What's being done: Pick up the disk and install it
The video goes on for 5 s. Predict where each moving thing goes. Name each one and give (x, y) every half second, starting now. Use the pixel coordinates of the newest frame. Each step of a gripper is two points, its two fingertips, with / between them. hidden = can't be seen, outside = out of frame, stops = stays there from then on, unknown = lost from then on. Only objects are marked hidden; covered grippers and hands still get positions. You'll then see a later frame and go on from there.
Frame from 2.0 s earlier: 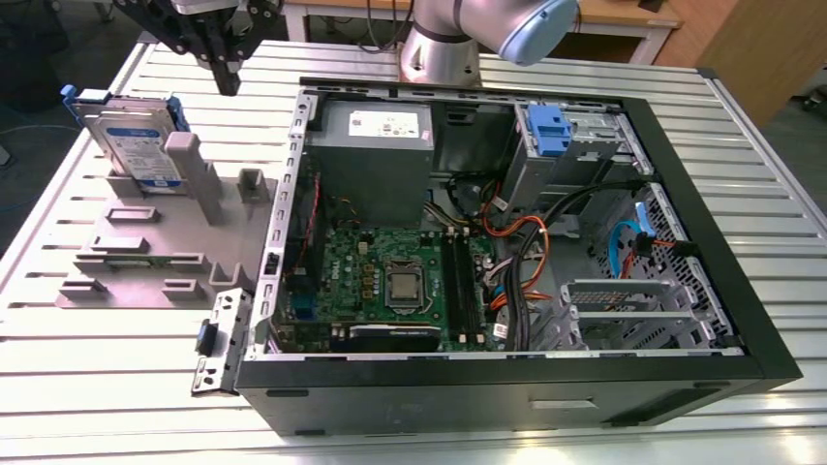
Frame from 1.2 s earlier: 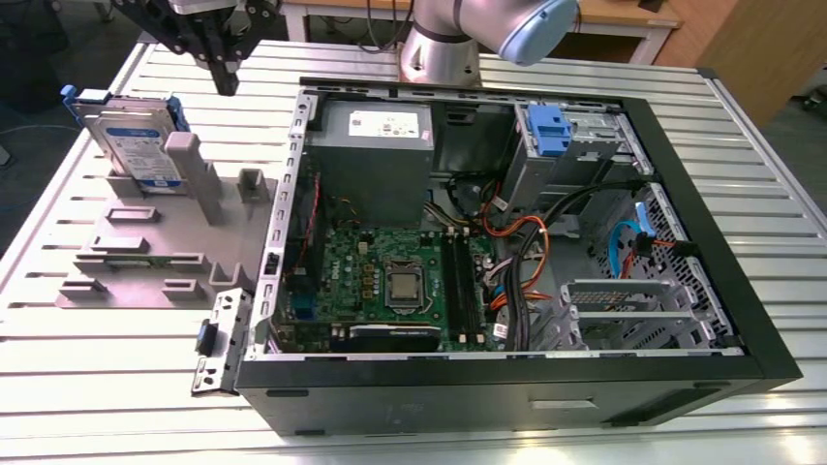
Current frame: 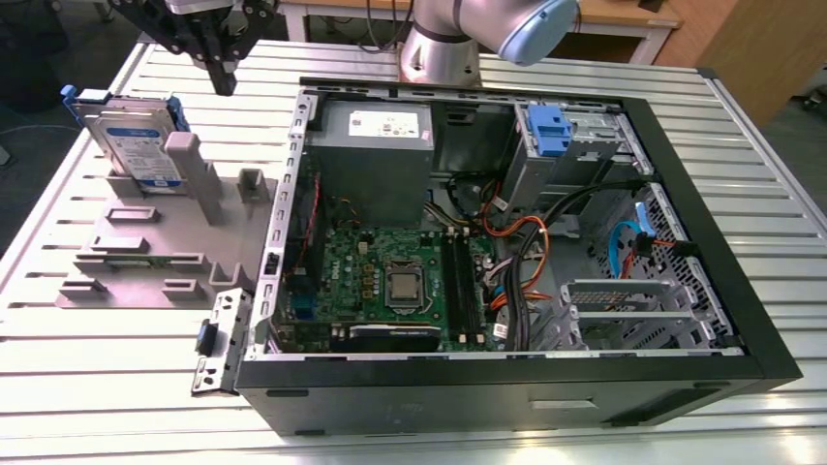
gripper: (232, 90)/(232, 90) (229, 90)/(229, 90) (222, 90)/(221, 90) (211, 89)/(211, 89) (206, 89)/(205, 89) (205, 89)/(204, 89) (203, 89)/(202, 89) (199, 89)/(198, 89) stops

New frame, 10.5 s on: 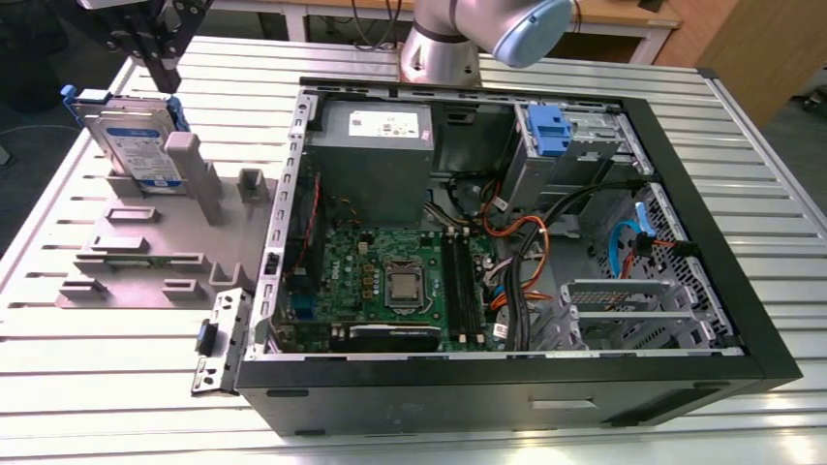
gripper: (176, 87)/(176, 87) (174, 87)/(173, 87) (172, 87)/(171, 87) (172, 87)/(171, 87) (169, 87)/(169, 87) (159, 84)/(159, 84) (141, 82)/(141, 82) (134, 82)/(133, 82) stops

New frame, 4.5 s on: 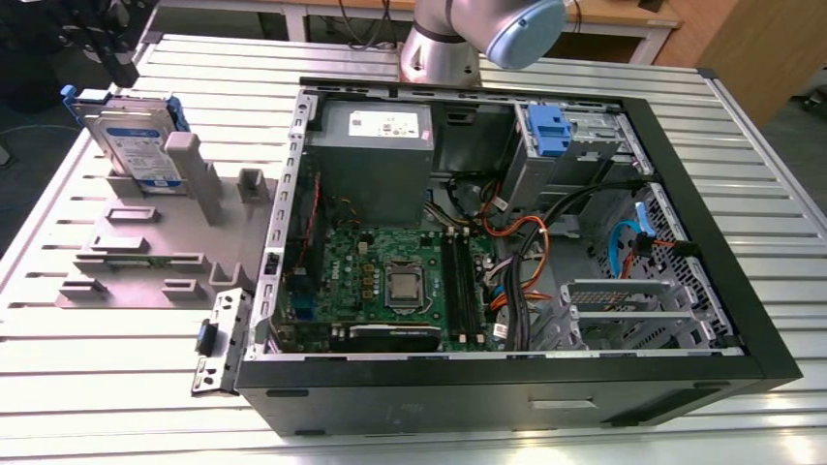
gripper: (133, 82)/(133, 82) (129, 81)/(128, 81) (127, 79)/(126, 79) (118, 75)/(118, 75) (105, 74)/(104, 74) (90, 75)/(89, 75) (82, 75)/(81, 75) stops

